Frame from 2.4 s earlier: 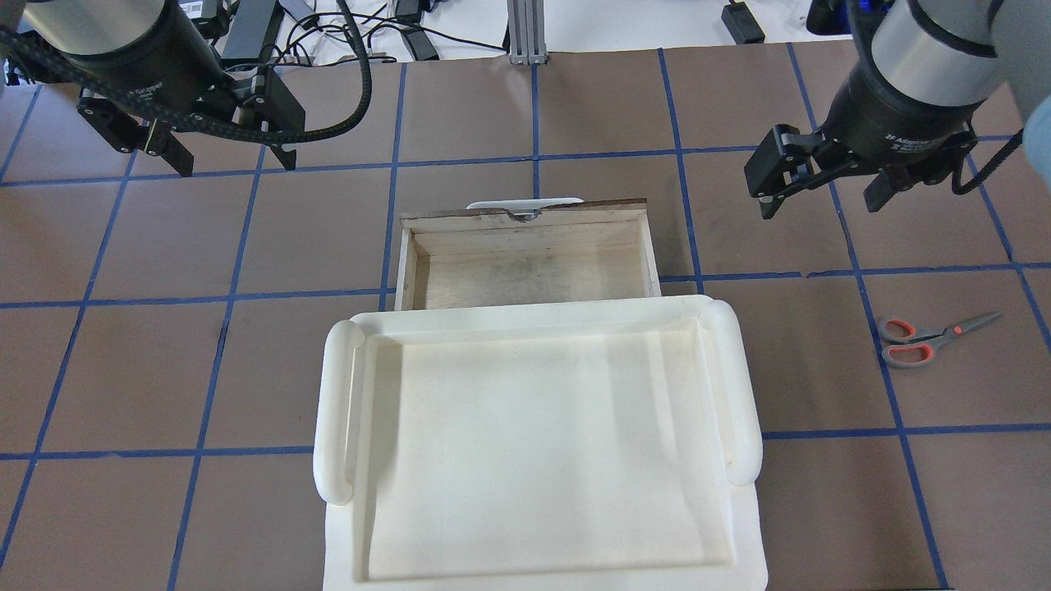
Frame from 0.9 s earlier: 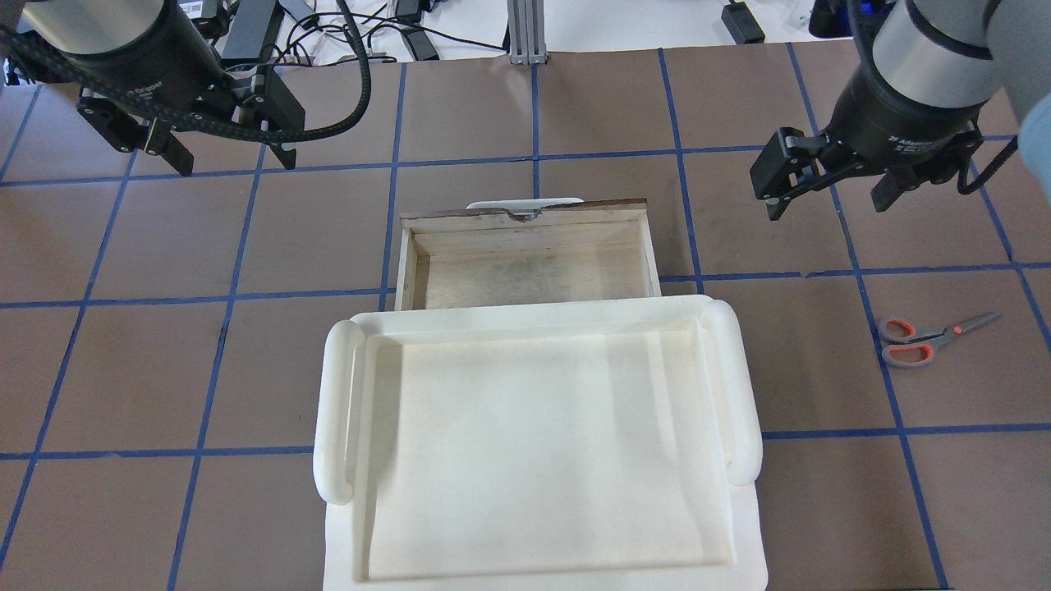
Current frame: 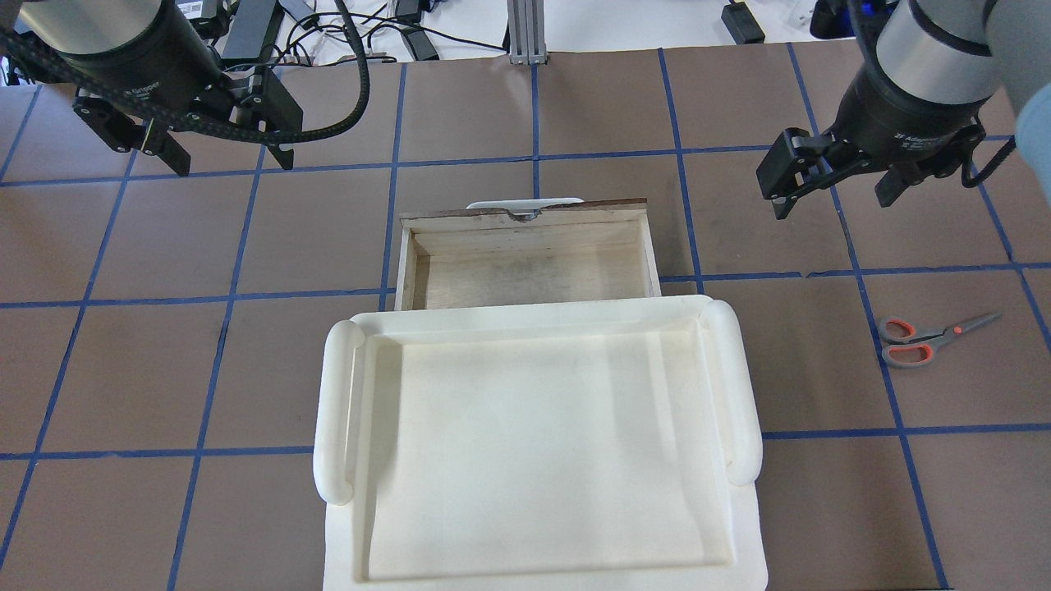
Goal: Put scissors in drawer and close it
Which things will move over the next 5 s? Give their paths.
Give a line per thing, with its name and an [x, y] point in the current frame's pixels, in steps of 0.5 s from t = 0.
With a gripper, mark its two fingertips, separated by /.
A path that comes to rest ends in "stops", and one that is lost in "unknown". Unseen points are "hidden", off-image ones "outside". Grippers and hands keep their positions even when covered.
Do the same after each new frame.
robot's right gripper: [781, 211]/[877, 200] [846, 209]/[930, 181] [941, 223]/[990, 173] [1008, 240]/[1016, 182] [1041, 240]/[1024, 180] [1034, 254]/[1009, 197] [1003, 288]/[971, 232] [985, 310]/[948, 258] [980, 332]/[939, 283] [967, 352]/[926, 304] [965, 363]/[925, 315]

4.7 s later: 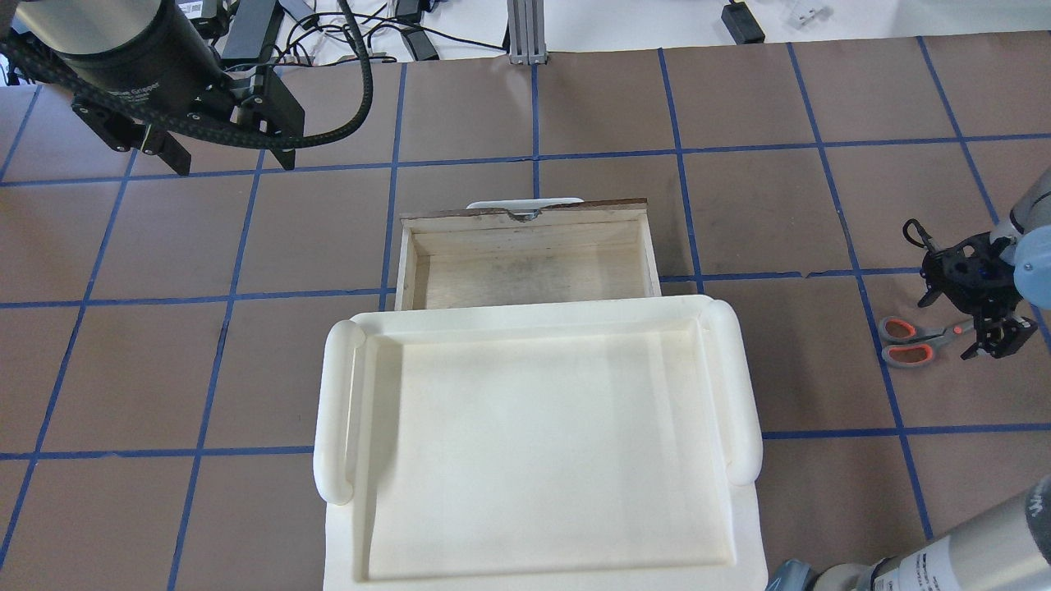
orange and grey scissors: [933, 338] [936, 340] [941, 341] [956, 319] [960, 282] [919, 235] [835, 195] [734, 194] [643, 208] [566, 231] [543, 254]
robot's right gripper: [965, 357]/[925, 309] [960, 360]/[930, 325] [953, 350]/[938, 333] [972, 326]/[957, 309] [979, 283]/[963, 265] [936, 239]/[920, 221] [852, 208]/[841, 189] [740, 208]/[735, 188] [645, 234]/[643, 213] [575, 249]/[574, 229] [537, 272]/[536, 253]

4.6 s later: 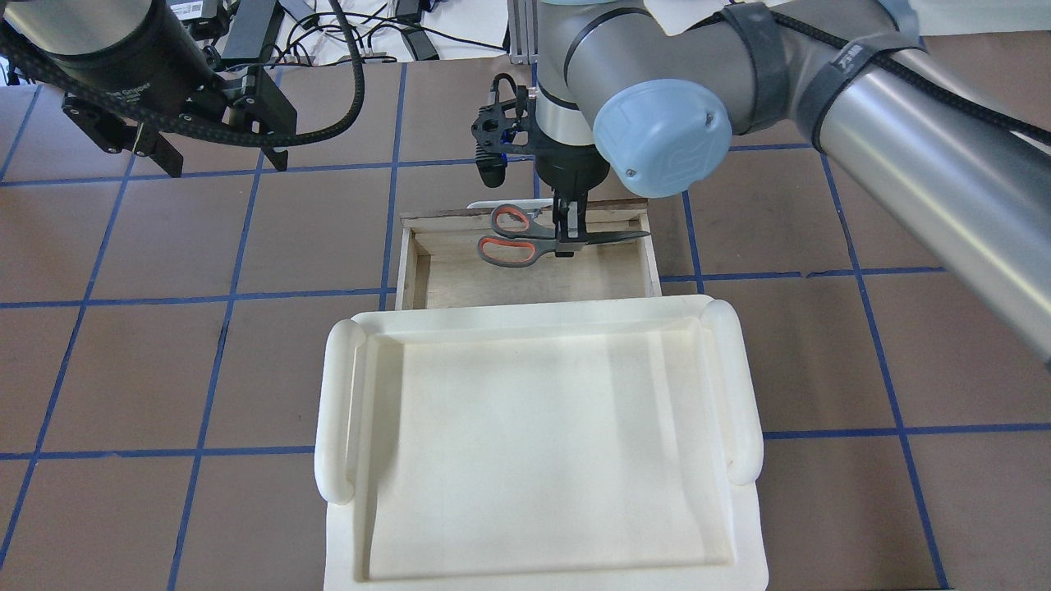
orange and grey scissors: [553, 238] [540, 259] [529, 278] stops
robot's left gripper: [180, 171]/[278, 164] [181, 171]/[278, 165] [181, 171]/[278, 165] [188, 172]/[284, 166] [256, 184]/[344, 182] [361, 157]/[437, 153] [444, 155]/[511, 144] [489, 156]/[547, 147] [496, 178]/[553, 171] [495, 202]/[551, 197] [500, 222]/[556, 219]
robot's right gripper: [562, 257]/[561, 237] [534, 274]/[533, 255] [533, 277]/[532, 233] [562, 234]/[582, 172] [670, 185]/[728, 147] [752, 173]/[832, 159] [772, 178]/[859, 167] [779, 175]/[872, 167] [785, 174]/[878, 165] [756, 188]/[848, 176] [750, 191]/[842, 177]

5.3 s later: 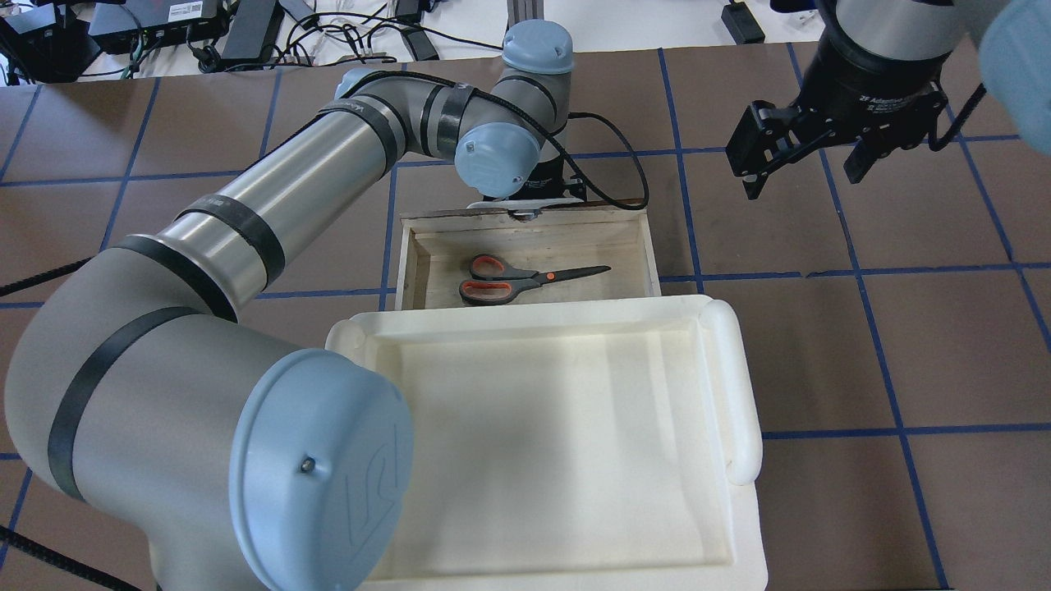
wooden drawer with white handle: [527, 263] [527, 268] [527, 275] [528, 297] [528, 319] [527, 332] hidden hidden hidden hidden hidden
robot's left gripper: [503, 230]/[558, 228] [507, 230]/[564, 227] [505, 229]/[564, 226] [497, 236]/[559, 234] [497, 255]/[562, 254] [486, 294]/[554, 295] [483, 319]/[553, 322] [473, 281]/[542, 282] [406, 228]/[482, 228] [338, 189]/[426, 192] [298, 183]/[392, 184]

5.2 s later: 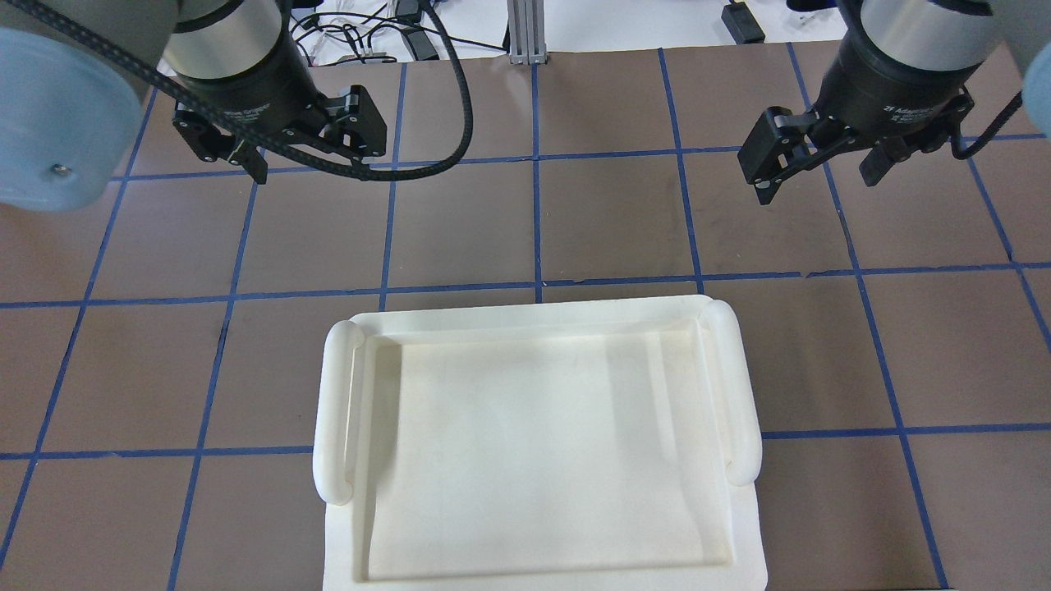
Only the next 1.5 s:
robot's left gripper: [269, 179]/[363, 176] [237, 197]/[330, 185] [246, 207]/[339, 193] [241, 211]/[335, 198]

